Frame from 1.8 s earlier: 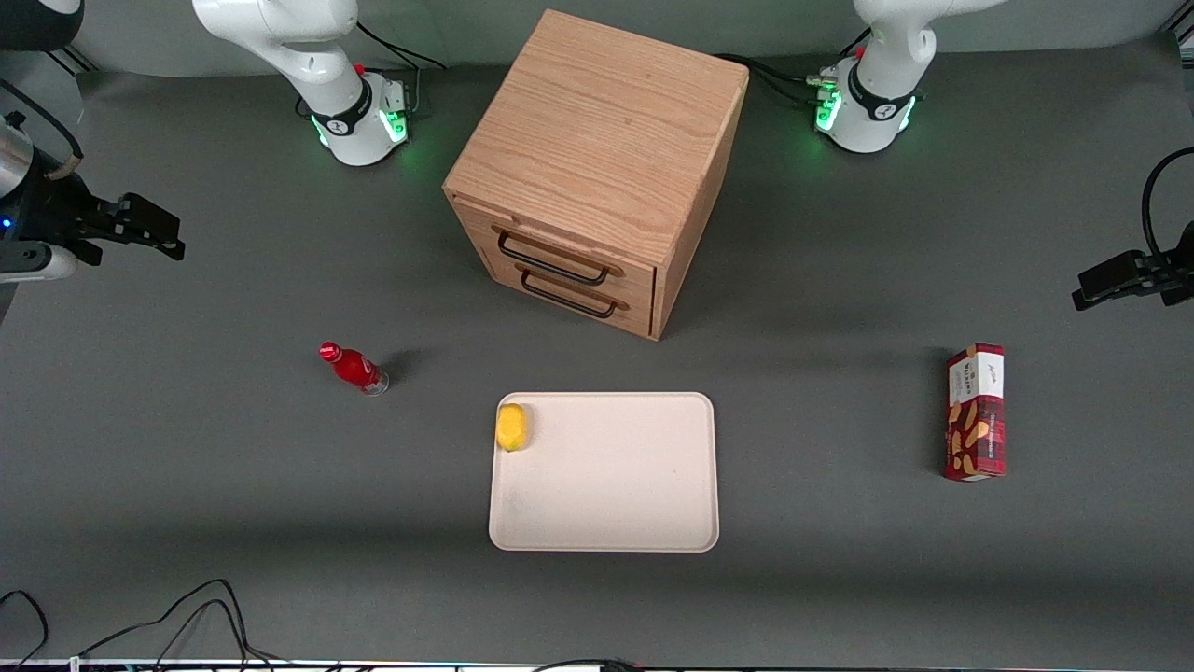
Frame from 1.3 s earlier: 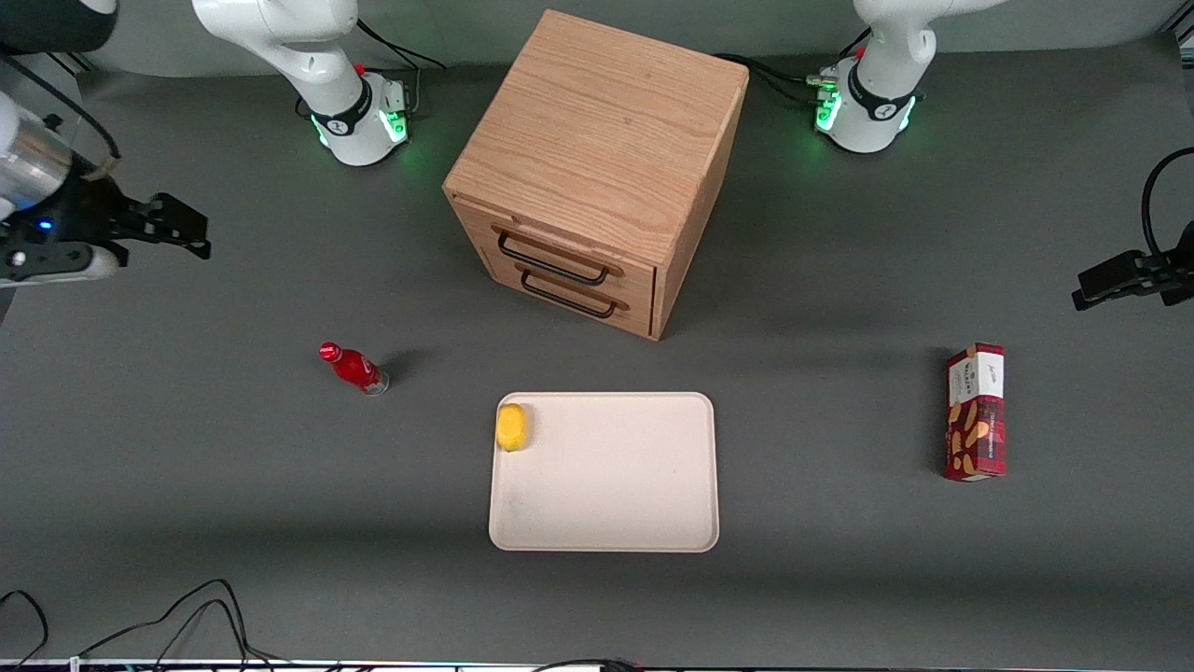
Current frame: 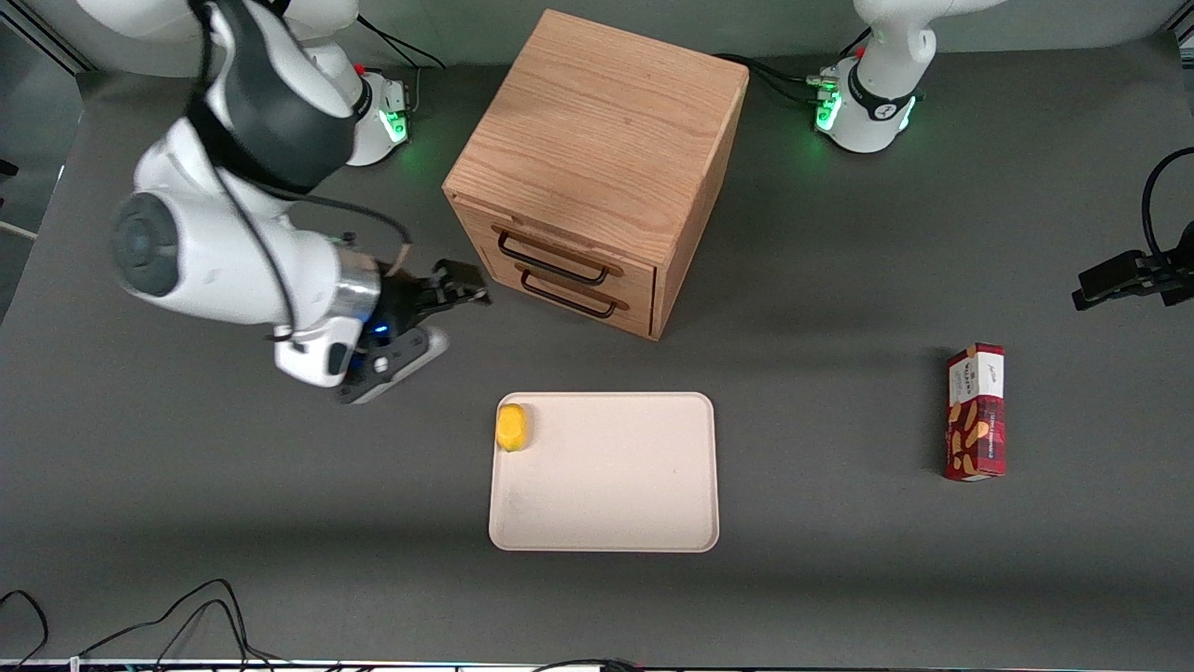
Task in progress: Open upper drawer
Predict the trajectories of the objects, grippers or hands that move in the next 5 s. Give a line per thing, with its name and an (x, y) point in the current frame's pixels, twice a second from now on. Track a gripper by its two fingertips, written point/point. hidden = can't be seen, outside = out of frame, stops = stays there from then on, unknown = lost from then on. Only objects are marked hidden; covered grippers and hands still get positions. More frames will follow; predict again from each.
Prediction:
wooden upper drawer: (582, 181) (582, 181) (582, 181) (582, 181) (582, 181) (582, 181) (580, 186) (573, 201) (566, 216) (559, 231) (550, 250)
gripper: (434, 335)/(487, 299) (531, 306)/(579, 264) (524, 318)/(566, 271) (520, 317)/(557, 268) (522, 311)/(558, 263) (521, 314)/(557, 266) (523, 320)/(559, 274) (517, 329)/(553, 282) (509, 348)/(544, 301) (500, 373)/(536, 326) (490, 394)/(526, 346)

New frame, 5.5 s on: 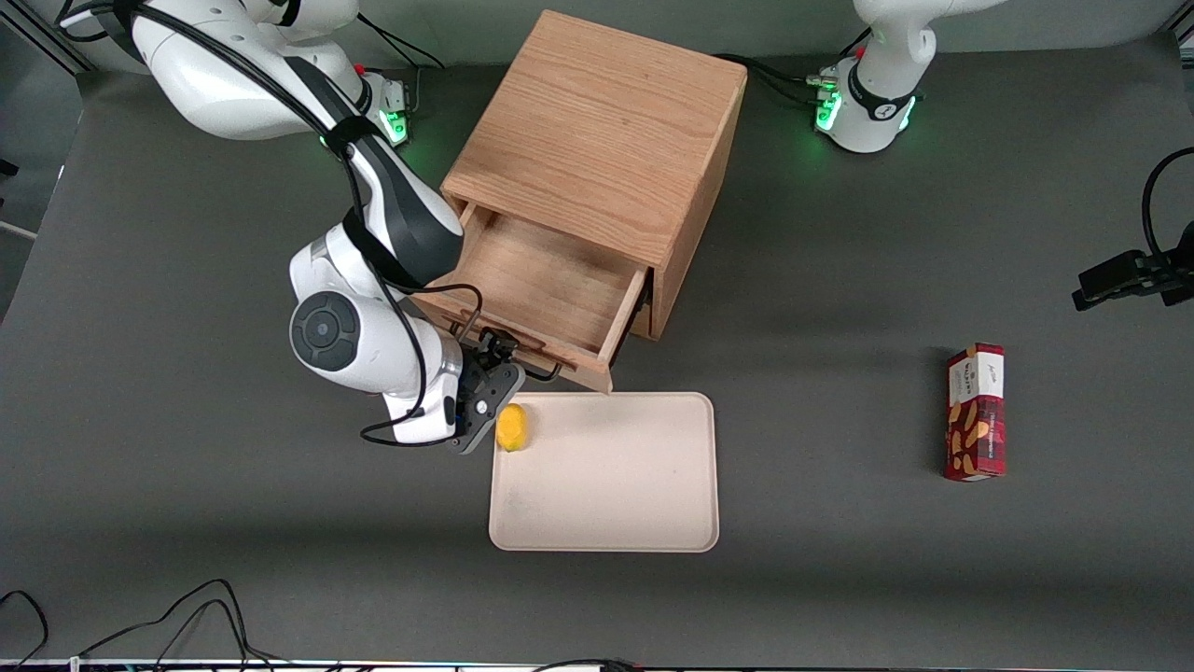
wooden upper drawer: (541, 269) (534, 282) (530, 291) (526, 301) (522, 309) (519, 317) stops
gripper: (478, 412)/(514, 364) (464, 422)/(499, 374) (461, 430)/(497, 382) (459, 443)/(494, 395) (457, 456)/(493, 407) (451, 464)/(488, 416) (450, 466)/(487, 418) (455, 461)/(492, 412) (451, 456)/(488, 407) (441, 454)/(478, 404) (425, 447)/(463, 395)

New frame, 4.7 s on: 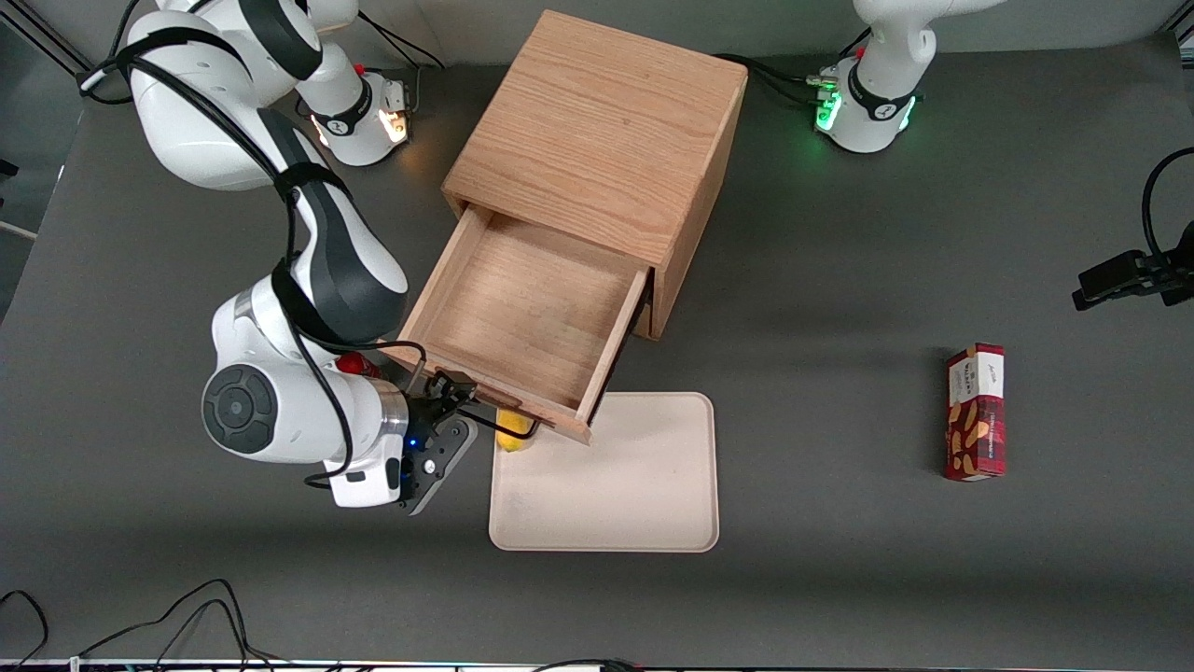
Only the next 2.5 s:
gripper: (436, 453)/(474, 402) (401, 435)/(442, 380) (322, 380)/(373, 321) (241, 292)/(306, 241) (190, 238)/(265, 218) (140, 224)/(211, 222)

